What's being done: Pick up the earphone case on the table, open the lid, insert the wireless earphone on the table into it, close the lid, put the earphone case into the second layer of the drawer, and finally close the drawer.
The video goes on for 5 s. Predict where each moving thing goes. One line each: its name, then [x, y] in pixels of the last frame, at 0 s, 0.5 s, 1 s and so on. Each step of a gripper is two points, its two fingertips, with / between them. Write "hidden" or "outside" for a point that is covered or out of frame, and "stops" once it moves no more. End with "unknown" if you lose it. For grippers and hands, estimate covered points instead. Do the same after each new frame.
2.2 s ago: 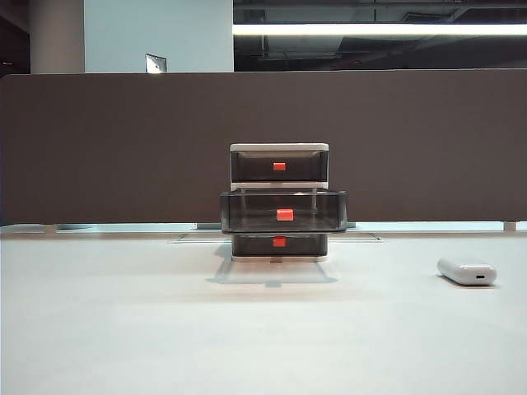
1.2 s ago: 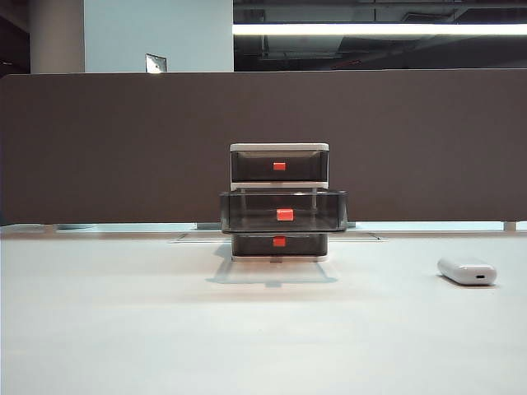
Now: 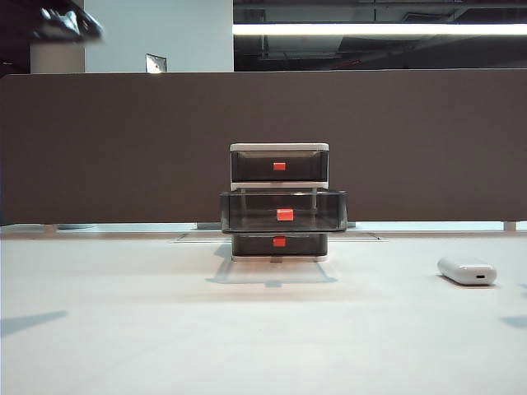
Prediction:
robot's left gripper: [92, 38]/[96, 34] [134, 86]/[138, 84] [135, 89]/[138, 87] [136, 84]/[140, 82] stops
robot's right gripper: outside outside outside [467, 164]/[520, 174] [443, 195]/[512, 208] [445, 234]/[511, 243] [442, 255]/[507, 263] [429, 257]/[495, 265] [431, 258]/[497, 265] [432, 262]/[498, 269] [435, 270]/[502, 276]

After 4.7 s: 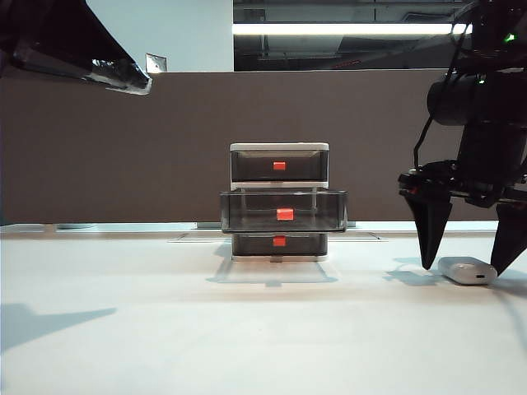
white earphone case: [467, 271] [467, 271] [466, 270] [466, 253] [461, 211] [438, 127] [395, 106] [384, 122] [365, 146] [310, 156] [286, 149]
robot's left gripper: [137, 82]/[140, 80] [137, 82]/[140, 80] [137, 82]/[140, 80] [137, 82]/[140, 80] [137, 82]/[140, 80] [133, 110]/[137, 108] [138, 101]/[142, 98] [196, 129]/[200, 126] [252, 152]/[257, 148] [249, 148]/[268, 131] [243, 169]/[291, 123]
robot's right gripper: [435, 270]/[502, 276] [437, 270]/[500, 276] [452, 271]/[485, 274] [452, 270]/[485, 273] [451, 202]/[484, 207] [428, 117]/[459, 126] [373, 95]/[403, 107] [370, 94]/[401, 111] [354, 147]/[386, 170] [286, 146]/[321, 167] [266, 125]/[299, 152]

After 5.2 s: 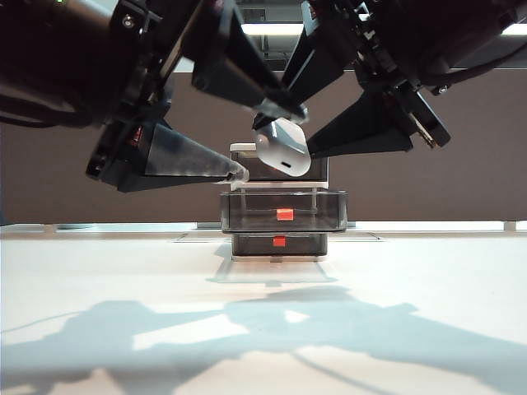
white earphone case: [282, 146] [258, 140] [258, 145] [254, 144] [250, 142] [252, 137] [253, 132] [255, 124] [261, 121] [264, 156] [265, 166]
robot's left gripper: [241, 167]/[297, 111] [241, 172]/[296, 118] [241, 175]/[294, 123] [251, 166]/[281, 138] [258, 161]/[274, 145] [258, 161]/[274, 146] [259, 153]/[275, 137] [260, 148]/[276, 134] [260, 144]/[275, 139] [262, 190]/[275, 192] [263, 189]/[274, 197]
robot's right gripper: [266, 125]/[299, 152] [238, 115]/[273, 146] [238, 120]/[273, 152] [232, 117]/[267, 151] [233, 117]/[267, 150] [214, 100]/[276, 162] [238, 82]/[301, 148] [273, 74]/[334, 141] [308, 110]/[309, 110] [293, 148]/[293, 148] [288, 172]/[288, 172]

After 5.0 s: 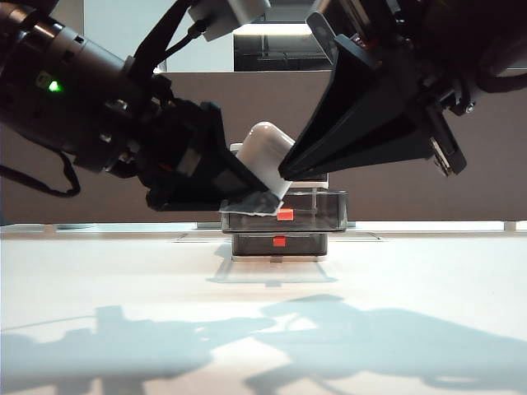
robot's left gripper: [263, 190]/[274, 197] [266, 179]/[276, 187] [264, 181]/[278, 182] [262, 189]/[276, 188] [262, 189]/[276, 188] [262, 188]/[275, 189] [260, 188]/[274, 190] [260, 188]/[273, 190] [260, 190]/[273, 193] [263, 183]/[276, 185] [264, 182]/[280, 173]
robot's right gripper: [287, 172]/[288, 172] [288, 168]/[289, 169] [284, 164]/[285, 164] [285, 128]/[286, 129] [288, 144]/[288, 145] [284, 163]/[284, 163] [278, 157]/[279, 158] [283, 157]/[283, 157] [285, 135]/[286, 136] [283, 119]/[284, 119] [418, 124]/[419, 124]

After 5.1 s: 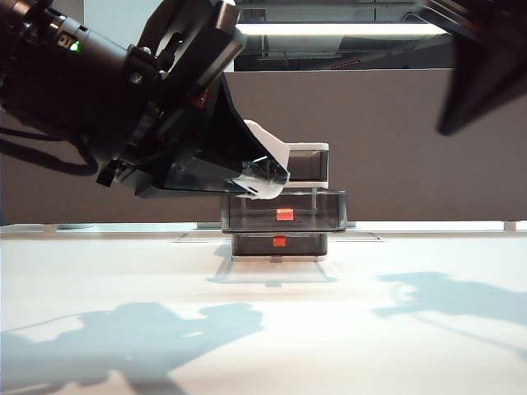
robot's right gripper: [448, 132]/[449, 132] outside outside outside outside outside outside outside outside [512, 151]/[515, 152] [426, 64]/[428, 66]

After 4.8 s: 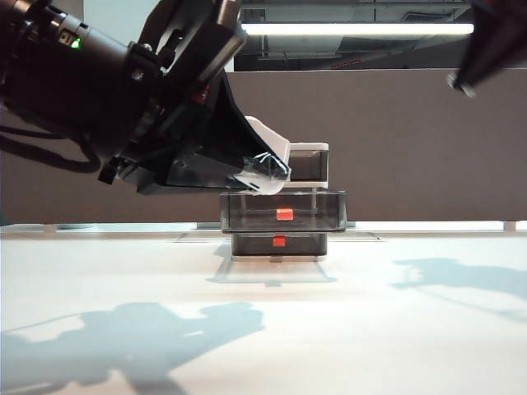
white earphone case: [259, 156] [259, 156] [260, 155] [264, 141] [264, 139] [268, 126] stops
white wireless earbud: [460, 84] [377, 78] [288, 69] [278, 81] [278, 81] [281, 85] [280, 84] [278, 89] [281, 95] [284, 94] [286, 96]
robot's left gripper: [265, 178]/[281, 169] [265, 178]/[281, 169] [265, 178]/[281, 169] [269, 162]/[285, 152] [270, 160]/[285, 151] [272, 147]/[288, 138] [273, 146]/[288, 137] [273, 147]/[288, 138] [272, 149]/[288, 140] [274, 144]/[290, 135] [274, 144]/[289, 135]
robot's right gripper: [462, 87]/[465, 88] [373, 75]/[376, 77] [284, 71]/[287, 73] [275, 81]/[278, 84] [276, 82]/[279, 84] [280, 87]/[283, 89] [279, 85]/[282, 88] [274, 92]/[277, 94] [277, 97]/[280, 99] [283, 95]/[286, 97] [278, 96]/[301, 111]

